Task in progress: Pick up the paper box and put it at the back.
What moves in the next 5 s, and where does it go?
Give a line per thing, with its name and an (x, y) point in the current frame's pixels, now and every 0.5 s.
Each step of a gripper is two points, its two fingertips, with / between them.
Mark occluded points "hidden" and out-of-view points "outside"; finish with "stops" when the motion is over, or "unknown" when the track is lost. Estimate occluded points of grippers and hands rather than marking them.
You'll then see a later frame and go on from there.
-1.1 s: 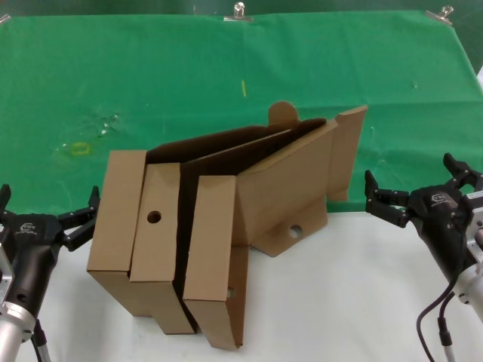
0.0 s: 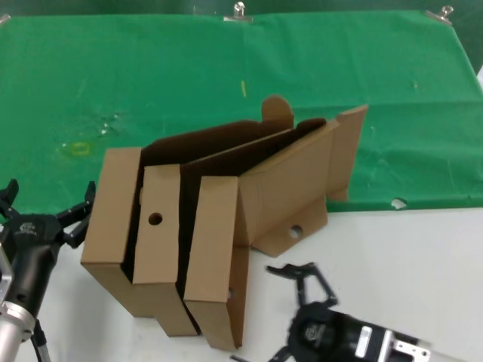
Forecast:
cardboard box with hole in lid flap: (263, 217) (263, 217) (262, 217) (276, 208) (312, 189) (354, 165) (419, 123) (412, 132) (404, 138) (401, 141) (400, 142)
left gripper: (14, 180)/(92, 182) (31, 175)/(81, 175) (47, 172)/(68, 172) (54, 172)/(60, 172) (54, 172)/(60, 172) (54, 172)/(60, 172) (54, 172)/(60, 172) (54, 172)/(60, 172) (52, 172)/(61, 172) (51, 172)/(63, 172) (38, 173)/(75, 173)
right gripper: (230, 357)/(266, 268) (194, 354)/(224, 275) (186, 339)/(216, 284) (214, 326)/(236, 297) (289, 316)/(300, 300) (361, 294)/(363, 289) (421, 222)/(421, 215) (424, 208)/(423, 200) (411, 202)/(423, 173) (399, 195)/(426, 139) (388, 195)/(435, 129)

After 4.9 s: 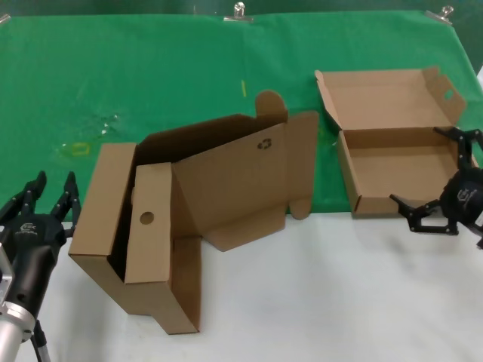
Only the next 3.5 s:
large cardboard box with rounded tab: (160, 200) (162, 201) (169, 207) stops
left gripper: (42, 172)/(72, 172) (23, 176)/(87, 177) (11, 182)/(94, 183) (6, 186)/(96, 187) stops
right gripper: (390, 195)/(434, 129) (380, 192)/(440, 131) (373, 185)/(443, 139) (370, 178)/(445, 149) (370, 172)/(448, 157) stops

